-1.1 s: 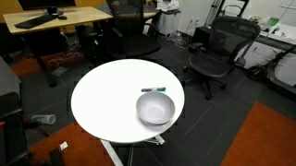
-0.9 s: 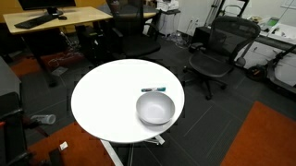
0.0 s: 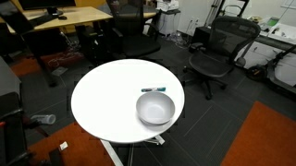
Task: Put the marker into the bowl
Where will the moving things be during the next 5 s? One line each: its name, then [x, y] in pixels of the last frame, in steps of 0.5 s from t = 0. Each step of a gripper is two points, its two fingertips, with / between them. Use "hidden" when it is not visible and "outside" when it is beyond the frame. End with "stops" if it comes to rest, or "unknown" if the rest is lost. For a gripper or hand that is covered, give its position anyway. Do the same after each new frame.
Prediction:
gripper: [28, 29]/[13, 17] [82, 32]/[68, 20] [108, 44]/[97, 31] [125, 56]/[117, 45] [135, 64]/[128, 53] [143, 71]/[137, 60] [149, 80]/[144, 69] [154, 87]/[149, 77] [156, 91]/[151, 80] [156, 92]/[152, 82] [156, 90]/[153, 85]

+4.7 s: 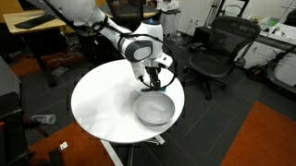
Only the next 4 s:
teal marker: [154, 89] [153, 87] [154, 80] [154, 72] [151, 74] [153, 85] [156, 95] [156, 106] [155, 111]
gripper: [157, 92]/[152, 82] [156, 89]/[154, 86] [157, 86]/[156, 84] [158, 72]/[156, 70] [155, 72]/[153, 70] [159, 87]/[157, 85] [161, 96]/[160, 94] [161, 103]/[159, 100] [164, 106]/[157, 96]

